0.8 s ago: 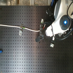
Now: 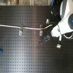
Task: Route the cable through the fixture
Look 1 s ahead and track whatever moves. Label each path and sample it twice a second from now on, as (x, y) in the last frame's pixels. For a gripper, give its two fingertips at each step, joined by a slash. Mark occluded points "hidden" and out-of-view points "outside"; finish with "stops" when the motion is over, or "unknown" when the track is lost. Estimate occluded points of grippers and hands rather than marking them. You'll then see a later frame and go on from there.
robot's right gripper: (58, 29)/(59, 29) (61, 28)/(62, 27) (61, 27)/(61, 26)

